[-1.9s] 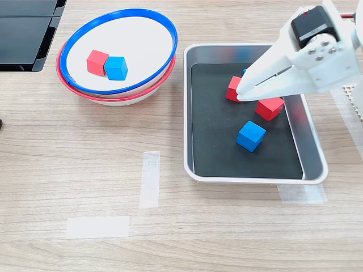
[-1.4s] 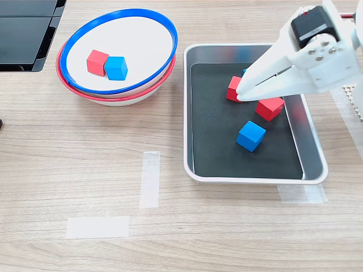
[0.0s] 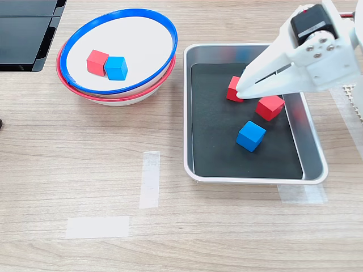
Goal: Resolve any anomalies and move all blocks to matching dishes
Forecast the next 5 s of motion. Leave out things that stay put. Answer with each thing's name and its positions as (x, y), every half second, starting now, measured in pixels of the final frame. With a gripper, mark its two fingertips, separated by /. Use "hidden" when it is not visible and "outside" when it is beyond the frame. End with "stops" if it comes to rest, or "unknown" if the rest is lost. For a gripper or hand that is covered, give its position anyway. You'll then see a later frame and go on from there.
blue-rimmed white bowl: (119, 53) (119, 53) (118, 52) (117, 52) (112, 51) (103, 47) (84, 42) (63, 72) (53, 138) (55, 173) (62, 172)
red cube: (98, 63) (98, 63) (97, 63) (96, 63) (92, 64) (84, 62) (64, 60) (40, 89) (30, 154) (33, 186) (40, 183)
blue cube: (116, 68) (116, 68) (115, 68) (115, 68) (111, 67) (104, 63) (87, 59) (66, 88) (57, 150) (60, 181) (66, 181)
white robot gripper: (237, 90)/(238, 96) (216, 34)/(226, 42) (189, 37)/(201, 44) (161, 39)/(176, 47) (159, 36)/(171, 45) (153, 24)/(162, 35) (139, 11)/(148, 22) (123, 36)/(134, 46) (111, 93)/(124, 99) (112, 126)/(124, 130) (123, 131)/(135, 132)

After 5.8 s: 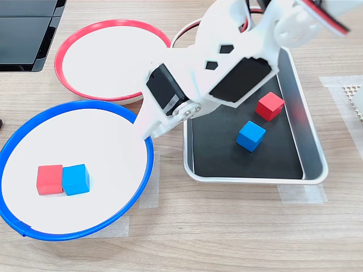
red cube: (50, 180) (50, 180) (50, 180) (50, 180) (50, 180) (50, 180) (50, 180) (50, 180) (55, 164) (86, 86) (107, 55)
blue cube: (75, 180) (75, 180) (75, 180) (75, 180) (75, 180) (75, 180) (75, 180) (75, 180) (77, 179) (83, 178) (87, 177)
blue cube: (251, 136) (251, 136) (251, 136) (231, 141) (182, 155) (134, 169) (104, 177) (103, 178) (105, 178) (109, 176) (112, 175)
white robot gripper: (141, 138)/(152, 136) (161, 108)/(175, 105) (201, 117)/(217, 108) (213, 140)/(228, 126) (167, 156)/(183, 141) (120, 171)/(137, 157) (72, 182)/(92, 166) (35, 188)/(56, 167) (50, 178)/(63, 157) (73, 94)/(90, 80) (103, 42)/(119, 33)

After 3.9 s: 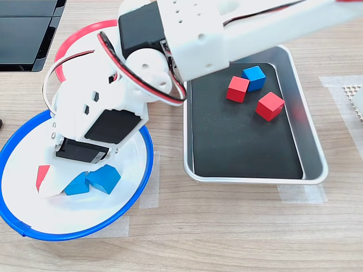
red cube: (49, 179) (80, 102) (106, 47) (111, 78) (103, 79) (103, 79) (103, 79) (103, 79) (102, 78) stops
blue cube: (75, 180) (82, 178) (87, 177) stops
blue cube: (104, 178) (109, 177) (112, 175) stops
red cube: (238, 89) (238, 89) (238, 89) (238, 89) (238, 89) (238, 89) (238, 88) (189, 68) (128, 56) (119, 75) (119, 75)
white robot gripper: (45, 195)/(58, 172) (68, 111)/(85, 95) (95, 43)/(113, 33) (141, 41)/(153, 31) (201, 60)/(213, 41) (222, 97)/(232, 76) (230, 102)/(239, 83) (177, 76)/(192, 62) (120, 49)/(144, 38) (175, 52)/(194, 38) (235, 67)/(256, 53)

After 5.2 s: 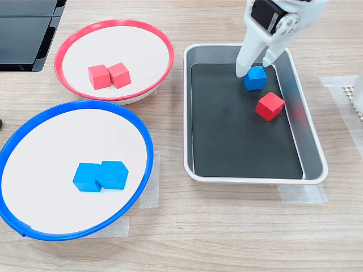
blue cube: (255, 78) (255, 78) (174, 77) (91, 132) (58, 174) (58, 177) stops
red cube: (270, 107) (270, 107) (270, 107) (270, 107) (270, 107) (270, 107) (270, 107) (268, 106) (234, 96) (166, 67) (120, 71)
white robot gripper: (240, 75)/(266, 65) (243, 86)/(266, 76) (159, 84)/(187, 74) (80, 118)/(120, 103) (121, 108)/(153, 90) (239, 99)/(239, 71) (277, 124)/(265, 94) (270, 120)/(259, 94) (231, 107)/(232, 89) (156, 70)/(175, 66) (94, 56)/(135, 56)

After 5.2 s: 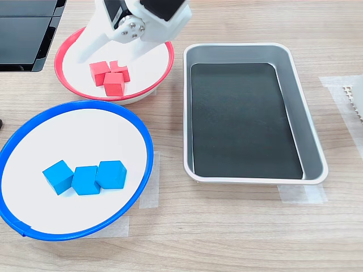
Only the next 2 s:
white robot gripper: (79, 61)/(129, 60) (180, 70)/(196, 75) (226, 76)/(228, 84) (233, 83)/(235, 90) (235, 86)/(238, 94)

